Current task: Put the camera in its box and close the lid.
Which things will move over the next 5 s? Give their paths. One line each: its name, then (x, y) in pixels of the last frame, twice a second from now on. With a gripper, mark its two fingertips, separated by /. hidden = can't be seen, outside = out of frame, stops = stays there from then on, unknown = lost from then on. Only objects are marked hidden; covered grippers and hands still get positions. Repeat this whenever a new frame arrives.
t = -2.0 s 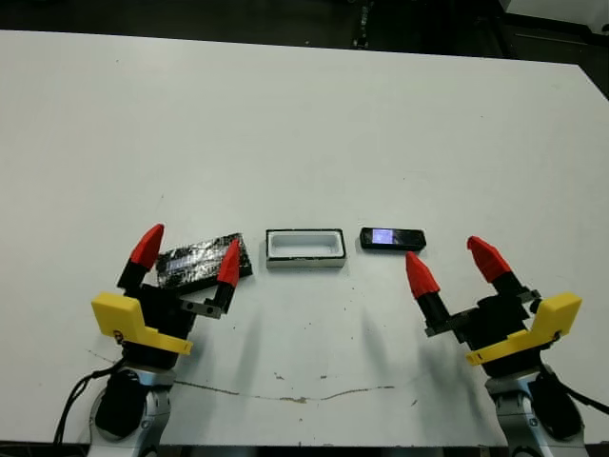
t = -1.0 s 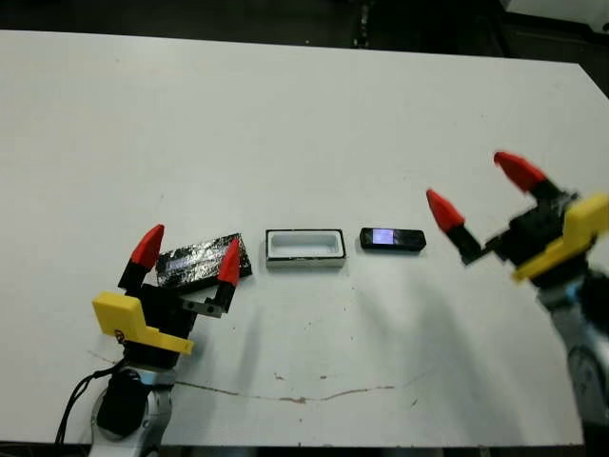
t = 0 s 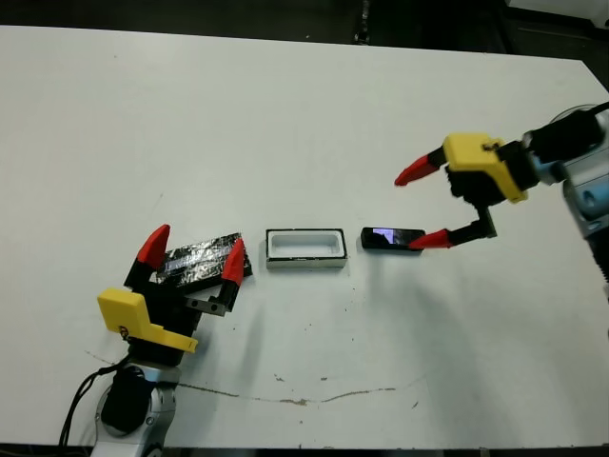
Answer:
small black camera: (393, 239) (393, 239) (392, 239) (392, 240) (391, 240) (391, 237) (374, 202) (311, 221) (304, 224) (301, 224) (305, 235)
right gripper: (408, 246)/(395, 183) (396, 250)/(383, 193) (393, 250)/(383, 206) (390, 250)/(383, 219) (387, 250)/(383, 231) (387, 248)/(383, 228) (367, 213)/(372, 191) (305, 233)/(308, 208) (297, 236)/(300, 213) (294, 236)/(297, 212) (299, 247)/(300, 224)

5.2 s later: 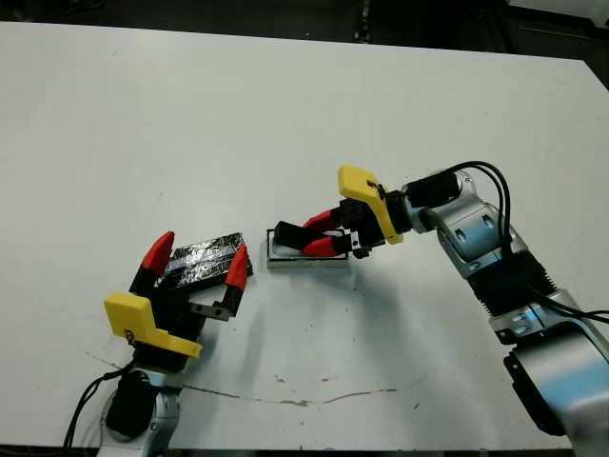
left gripper: (173, 231)/(245, 244) (173, 231)/(245, 244) (173, 231)/(245, 244) (174, 232)/(245, 244) (174, 232)/(245, 245) (169, 231)/(242, 244) (172, 212)/(245, 248) (186, 188)/(240, 256) (191, 194)/(224, 269) (188, 212)/(212, 280) (186, 220)/(208, 284)
right gripper: (302, 251)/(302, 228) (303, 251)/(304, 228) (307, 251)/(308, 228) (311, 254)/(312, 225) (318, 253)/(318, 209) (346, 225)/(366, 168) (415, 234)/(451, 201) (446, 257)/(466, 248) (448, 258)/(456, 255) stops

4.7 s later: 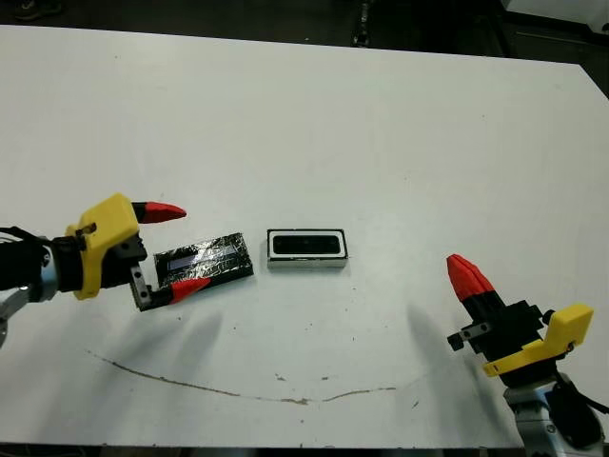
shiny black box lid: (203, 263) (203, 263) (203, 263) (203, 263) (204, 264) (207, 264) (216, 239) (249, 230) (270, 238) (278, 240) (286, 241)
left gripper: (187, 213)/(211, 280) (186, 224)/(207, 288) (187, 229)/(207, 289) (187, 239)/(205, 292) (190, 247)/(206, 290) (192, 249)/(209, 289) (199, 225)/(216, 265) (235, 215)/(248, 255) (257, 222)/(268, 263) (265, 223)/(275, 264) (273, 223)/(282, 265)
right gripper: (448, 257)/(455, 254) (446, 257)/(453, 254) (446, 259)/(453, 256) (445, 262)/(451, 259) (444, 264)/(452, 261) (443, 265)/(450, 263) stops

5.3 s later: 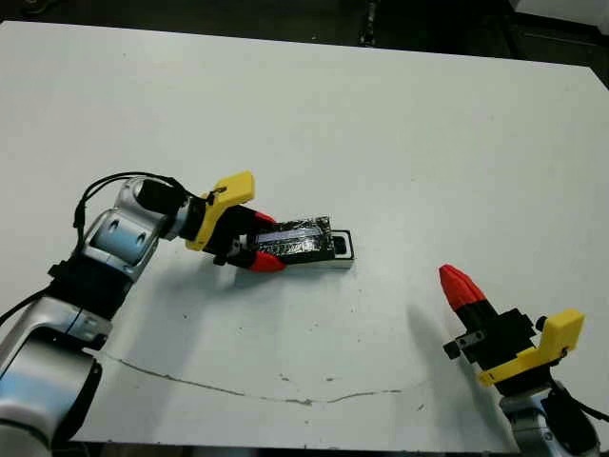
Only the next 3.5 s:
shiny black box lid: (290, 242) (309, 244) (317, 244) (319, 247) (319, 248) (313, 248) (306, 248) (306, 248)
left gripper: (278, 224)/(286, 266) (298, 225)/(304, 268) (309, 225)/(315, 270) (325, 226)/(325, 274) (335, 225)/(329, 279) (324, 225)/(322, 285) (292, 227)/(297, 289) (226, 230)/(237, 286)

